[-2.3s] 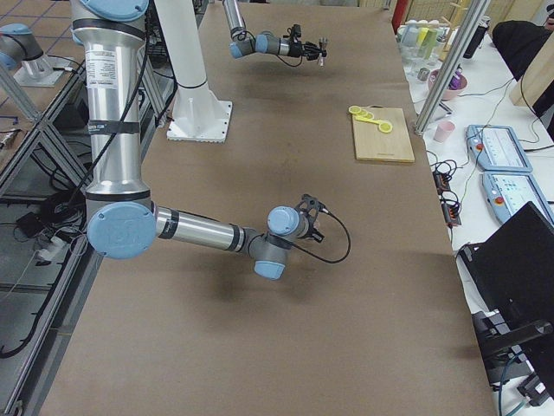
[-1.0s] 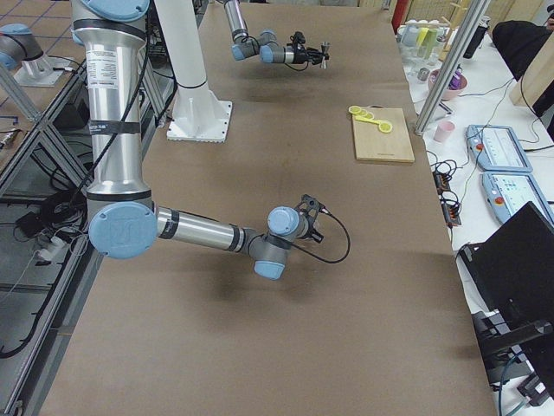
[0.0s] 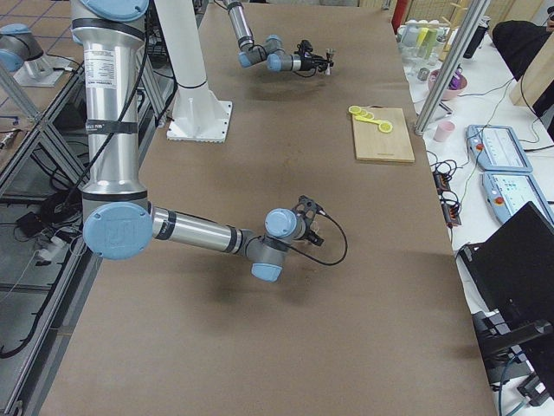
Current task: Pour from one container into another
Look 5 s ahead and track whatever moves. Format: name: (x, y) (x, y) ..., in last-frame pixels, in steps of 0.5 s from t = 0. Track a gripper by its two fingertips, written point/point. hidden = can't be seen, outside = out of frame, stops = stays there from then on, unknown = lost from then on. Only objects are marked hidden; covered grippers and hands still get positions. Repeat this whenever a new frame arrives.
robot's left gripper: (332, 62)/(334, 64) (332, 63)/(334, 66) (331, 66)/(332, 68) (330, 67)/(331, 69) (329, 68)/(331, 70) (329, 67)/(331, 70) (325, 64)/(331, 73) (326, 61)/(332, 70) (328, 55)/(334, 65) (327, 47)/(332, 57) (324, 36)/(329, 47)
robot's right gripper: (298, 225)/(317, 238) (293, 229)/(313, 244) (291, 232)/(309, 250) (282, 223)/(295, 244) (269, 224)/(276, 249) (262, 241)/(262, 268) (268, 249)/(262, 275) (270, 242)/(262, 268) (273, 252)/(263, 279) (264, 259)/(259, 289) (265, 259)/(260, 289)

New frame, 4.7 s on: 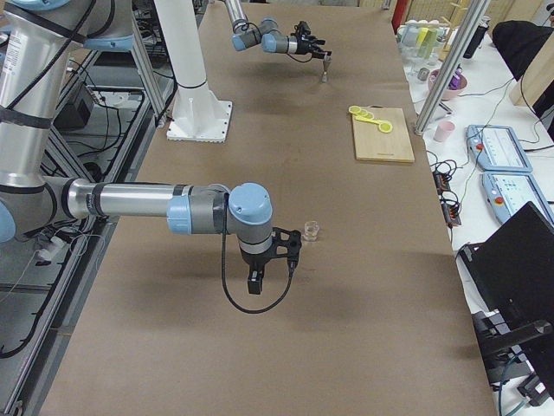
robot's left gripper: (326, 43)/(331, 53) (322, 35)/(328, 47) (322, 37)/(326, 51) (320, 50)/(317, 67) (315, 65)/(307, 79) (323, 56)/(312, 69) (337, 33)/(325, 45) (337, 6)/(327, 17) outside/(312, 2) outside outside

